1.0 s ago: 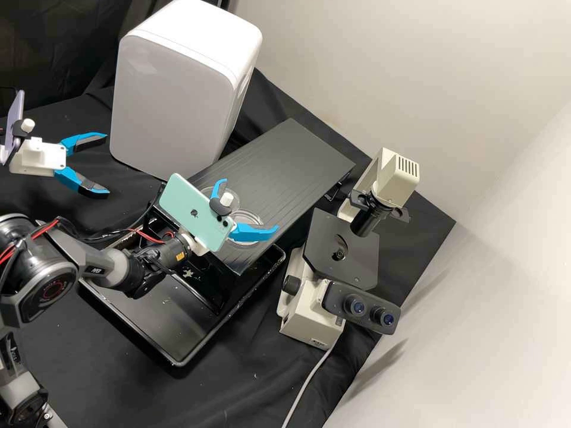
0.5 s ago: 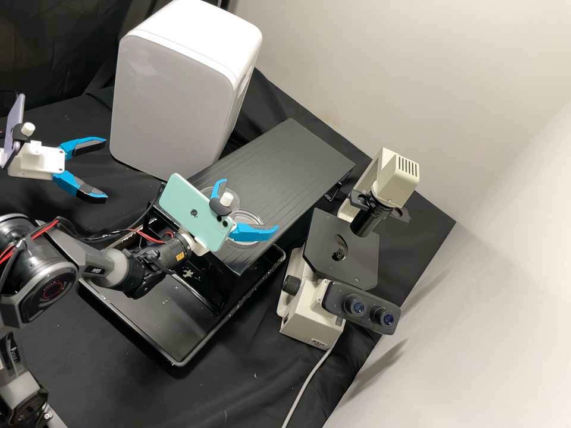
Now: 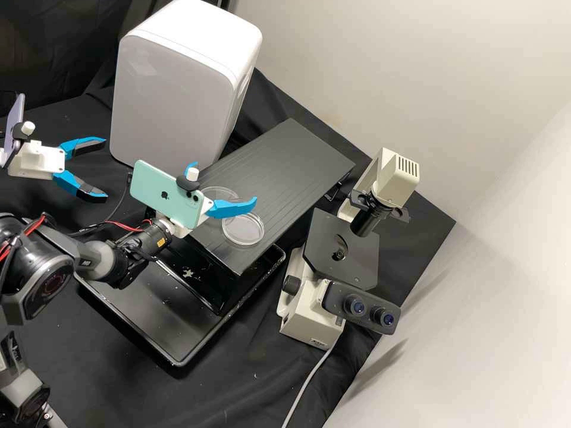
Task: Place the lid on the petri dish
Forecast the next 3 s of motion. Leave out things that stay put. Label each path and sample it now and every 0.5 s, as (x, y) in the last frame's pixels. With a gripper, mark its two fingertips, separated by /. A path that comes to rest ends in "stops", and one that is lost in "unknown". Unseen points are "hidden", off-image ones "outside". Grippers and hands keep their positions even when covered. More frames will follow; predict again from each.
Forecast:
right gripper: (198, 162)/(257, 197) (198, 185)/(254, 219) (200, 183)/(257, 216) (202, 180)/(258, 212) (205, 180)/(255, 209) (209, 181)/(253, 207) (213, 182)/(251, 204)

